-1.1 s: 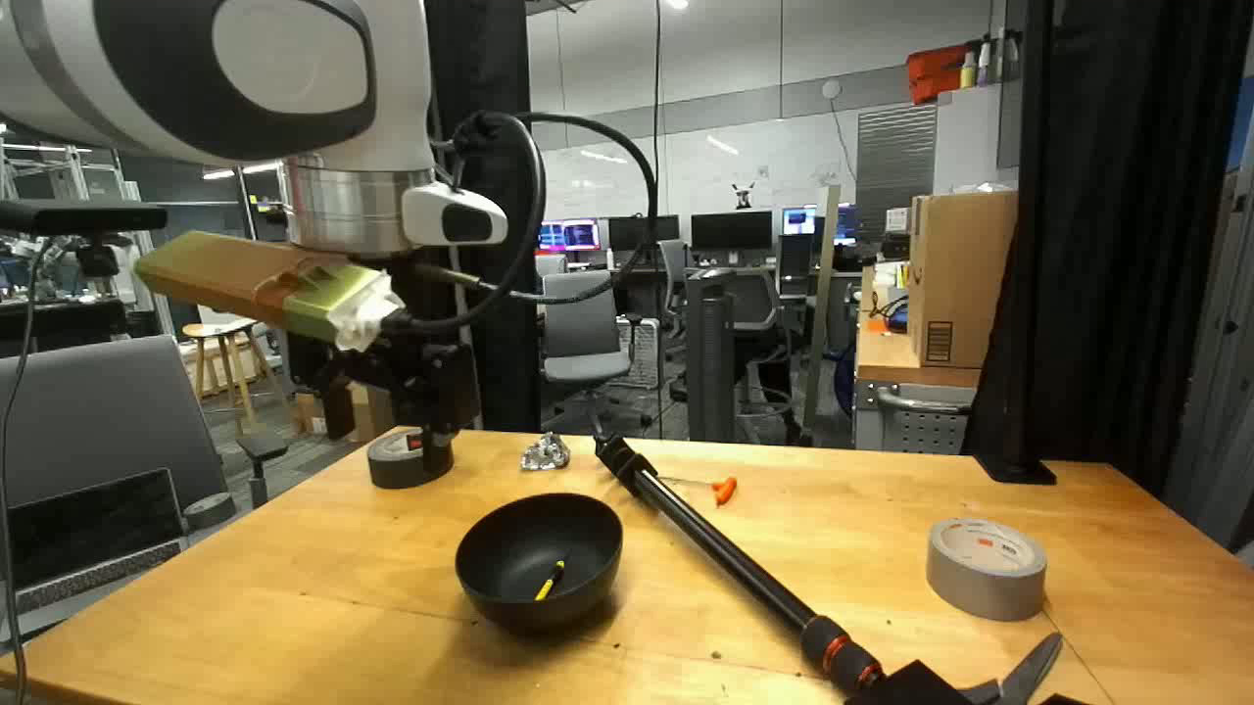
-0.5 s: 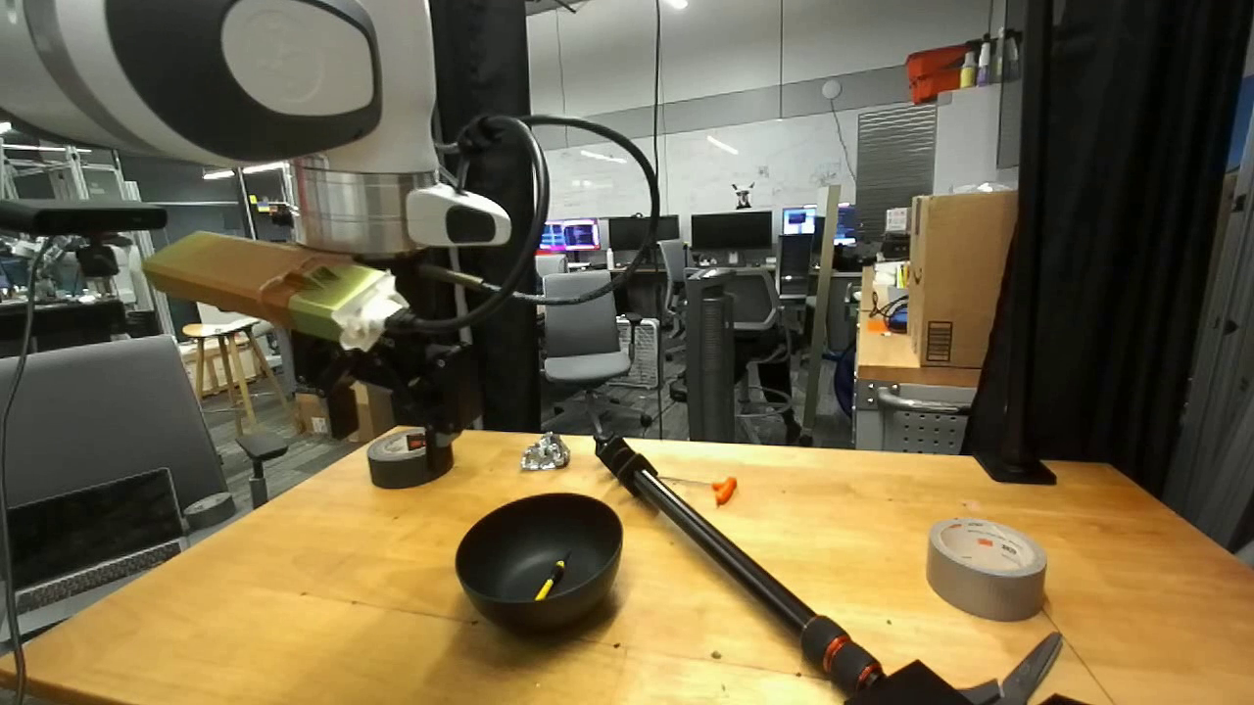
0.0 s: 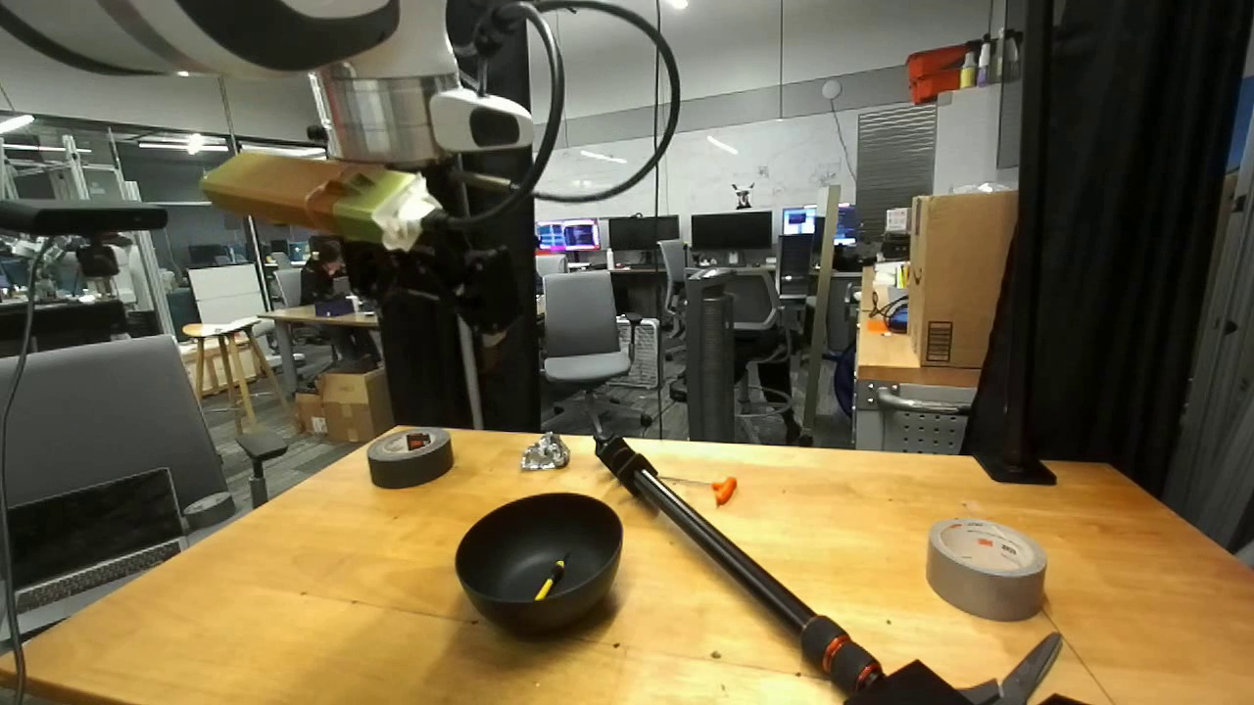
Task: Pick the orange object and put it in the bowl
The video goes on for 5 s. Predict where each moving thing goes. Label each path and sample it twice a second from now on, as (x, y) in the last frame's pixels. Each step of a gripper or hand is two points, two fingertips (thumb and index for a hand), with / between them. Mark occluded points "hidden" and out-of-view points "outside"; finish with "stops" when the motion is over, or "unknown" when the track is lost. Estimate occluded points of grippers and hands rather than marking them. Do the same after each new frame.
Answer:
human hand: outside outside outside outside (5, 558)/(43, 569) (4, 597)/(33, 607) outside outside outside outside outside
gripper: (490, 360)/(410, 339) (525, 294)/(451, 286) (582, 281)/(518, 275) (664, 313)/(604, 308) (692, 374)/(635, 367) (722, 433)/(665, 422) (749, 466)/(690, 449) (730, 487)/(673, 468) (727, 497)/(674, 478) (717, 498)/(696, 490) (713, 489)/(699, 484)

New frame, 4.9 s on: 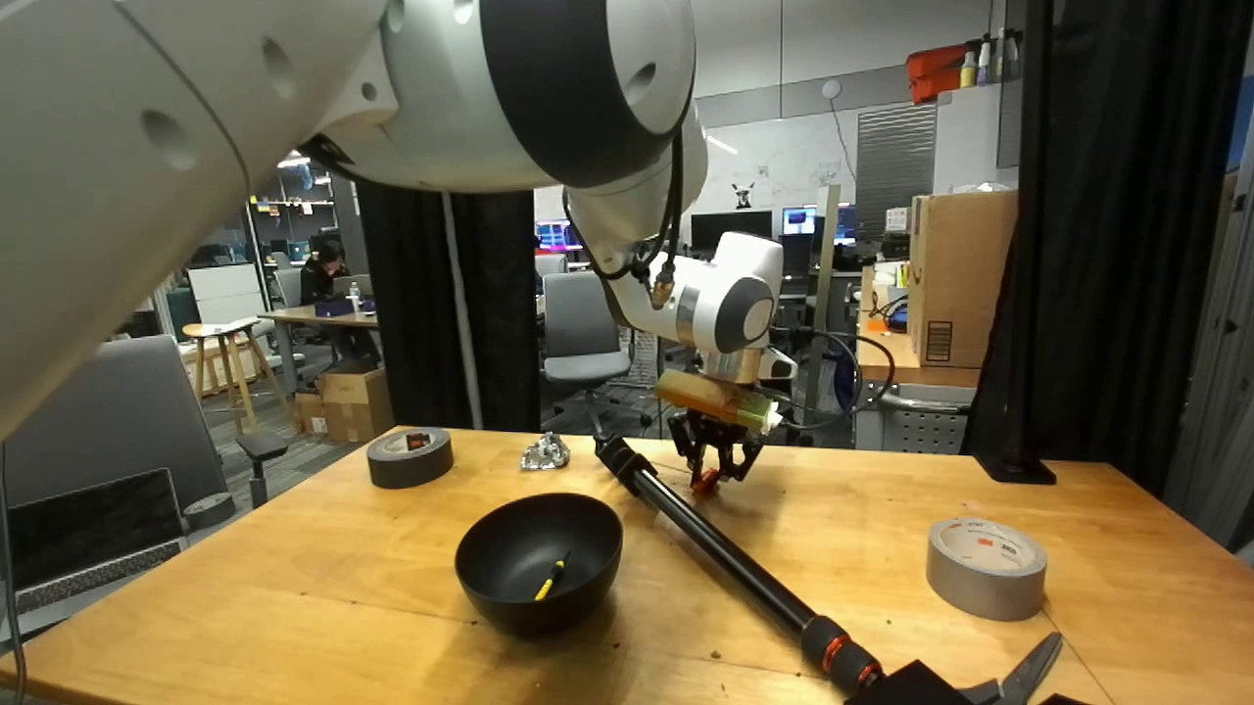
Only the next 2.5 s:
orange T-handle hex key: (698, 480) (705, 423) (662, 407) (577, 419) (500, 463) (541, 582)
gripper: (712, 492)/(698, 487) (721, 439)/(707, 434) (688, 412)/(673, 407) (599, 433)/(584, 426) (506, 471)/(493, 461) (497, 495)/(470, 472)

